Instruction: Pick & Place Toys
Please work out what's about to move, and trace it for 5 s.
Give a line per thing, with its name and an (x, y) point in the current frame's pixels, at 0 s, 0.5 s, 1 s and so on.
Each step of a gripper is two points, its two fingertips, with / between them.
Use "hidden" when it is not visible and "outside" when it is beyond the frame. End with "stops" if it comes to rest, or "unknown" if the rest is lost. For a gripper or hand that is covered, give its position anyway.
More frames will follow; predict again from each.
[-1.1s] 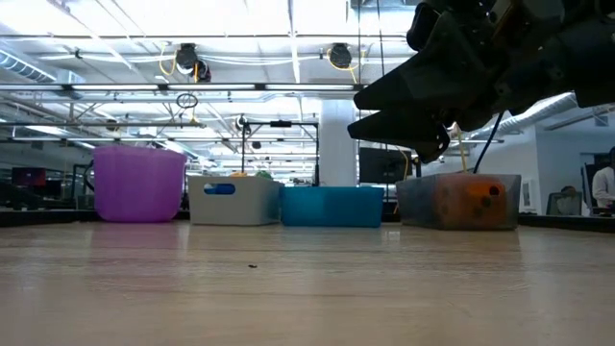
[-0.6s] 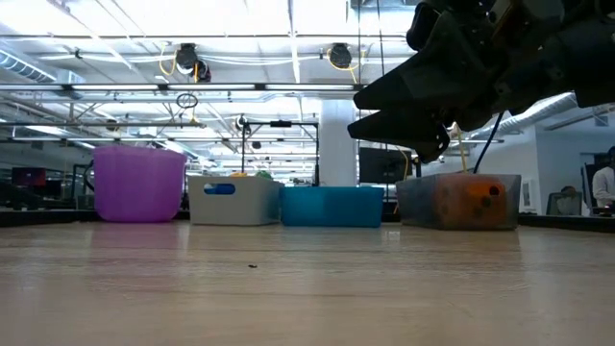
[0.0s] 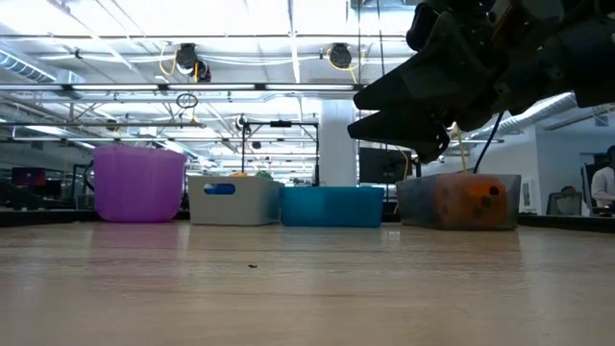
yellow toy block: hidden (132, 97) (205, 112) (250, 142) hidden hidden hidden hidden hidden hidden hidden
robot's left gripper: outside (56, 120)/(45, 118) (207, 117)/(215, 118) (257, 131)/(265, 131) (259, 167)/(267, 168) (273, 116)/(284, 109) (233, 25)/(229, 7) (180, 32)/(170, 13) (164, 47)/(146, 27) (170, 81)/(160, 66) (173, 98)/(173, 97)
robot's right gripper: (350, 102)/(346, 129) (349, 103)/(345, 130) (345, 88)/(341, 117) (348, 97)/(343, 124) (342, 123)/(341, 143) (338, 124)/(337, 135) (384, 29)/(379, 39) (469, 17)/(456, 31) (504, 28)/(483, 45) (504, 47)/(490, 56) (486, 68)/(486, 68)

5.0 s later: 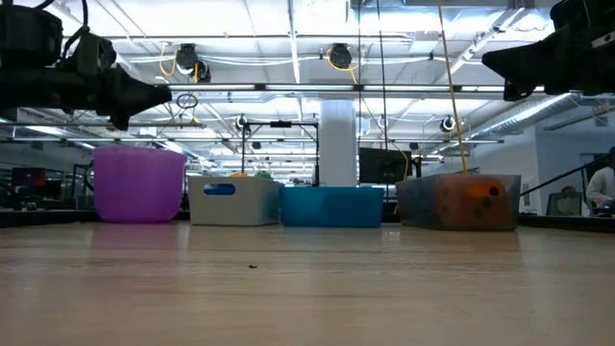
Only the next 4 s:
robot's left gripper: (173, 98)/(173, 96) (170, 124)/(170, 121) stops

